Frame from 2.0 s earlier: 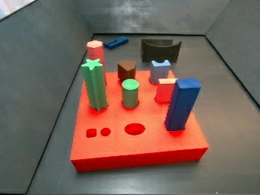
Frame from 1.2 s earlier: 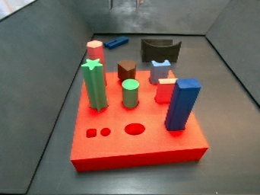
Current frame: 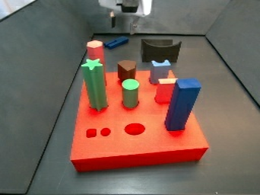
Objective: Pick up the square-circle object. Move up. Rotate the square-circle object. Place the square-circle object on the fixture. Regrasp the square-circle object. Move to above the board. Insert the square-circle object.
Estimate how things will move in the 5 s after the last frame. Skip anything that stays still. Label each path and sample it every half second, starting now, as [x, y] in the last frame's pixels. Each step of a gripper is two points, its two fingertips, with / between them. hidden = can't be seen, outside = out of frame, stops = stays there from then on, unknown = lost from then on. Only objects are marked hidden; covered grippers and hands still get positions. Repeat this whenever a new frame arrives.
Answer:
blue square-circle peg: [117, 42] [117, 42] [117, 42] [117, 42] [117, 41] [117, 41] [118, 39] [117, 33] [118, 28] [119, 24] [120, 24]
gripper: [131, 34]/[114, 29] [122, 42]/[105, 37] [123, 45]/[107, 40] [124, 49]/[109, 43] [119, 46]/[112, 44] [119, 46]/[112, 43] [119, 43]/[113, 41] [118, 36]/[111, 34] [121, 33]/[114, 31] [122, 27]/[114, 26] [120, 26]/[114, 24]

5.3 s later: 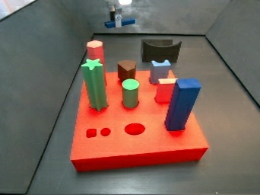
blue square-circle peg: [120, 23] [120, 23] [120, 24] [120, 24] [119, 25] [117, 25] [115, 25] [115, 32] [116, 38] [116, 43] [115, 48]
gripper: [119, 27]/[115, 24] [117, 27]/[117, 24] [115, 27]/[118, 24] [114, 27]/[120, 24] [113, 27]/[121, 24] [112, 26]/[122, 25] [112, 26]/[123, 25] [111, 32]/[122, 32] [112, 40]/[122, 40] [112, 44]/[122, 44] [112, 46]/[122, 46]

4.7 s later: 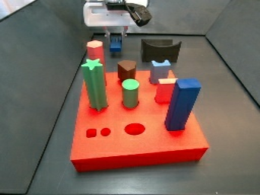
blue square-circle peg: [116, 44] [114, 51] stops
gripper: [112, 45]/[122, 44] [107, 47]/[128, 46] [107, 37]/[129, 36] [106, 28]/[129, 26] [106, 29]/[128, 25] [108, 30]/[126, 25] [111, 31]/[123, 24] [115, 31]/[120, 24] [119, 31]/[116, 24] [123, 30]/[112, 25] [126, 29]/[109, 26]

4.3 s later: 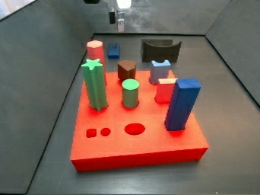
gripper: [122, 31]/[114, 25] [125, 30]/[111, 25] [128, 29]/[108, 26] [129, 27]/[106, 28] [128, 31]/[105, 31] [128, 39]/[106, 40] [128, 44]/[107, 45] [128, 47]/[107, 47] [128, 50]/[107, 49] stops

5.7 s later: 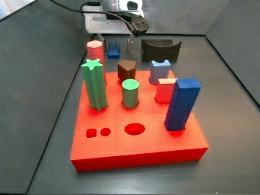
blue square-circle peg: [114, 51] [114, 51] [114, 51] [115, 46] [115, 38] [115, 29] [115, 20] [114, 11] [118, 6] [125, 3] [138, 4]
gripper: [128, 51]/[107, 51] [128, 51]/[107, 51] [128, 51]/[107, 51] [123, 45]/[113, 45] [123, 37]/[113, 37] [123, 28]/[113, 29] [123, 20]/[112, 21] [123, 10]/[112, 11] [123, 0]/[112, 1] [136, 3]/[122, 3] [148, 4]/[134, 4]

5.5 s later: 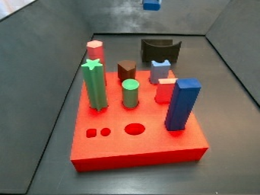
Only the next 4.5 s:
blue square-circle peg: [152, 4] [156, 4] [160, 3] [162, 12] [161, 32] [160, 47] stops
gripper: [158, 5]/[144, 4] [162, 3]/[149, 3] [167, 2]/[155, 2] [166, 19]/[155, 19] [165, 38]/[154, 38] [165, 49]/[155, 49] [173, 41]/[150, 40] [176, 25]/[152, 24] [181, 15]/[154, 12] [186, 3]/outside

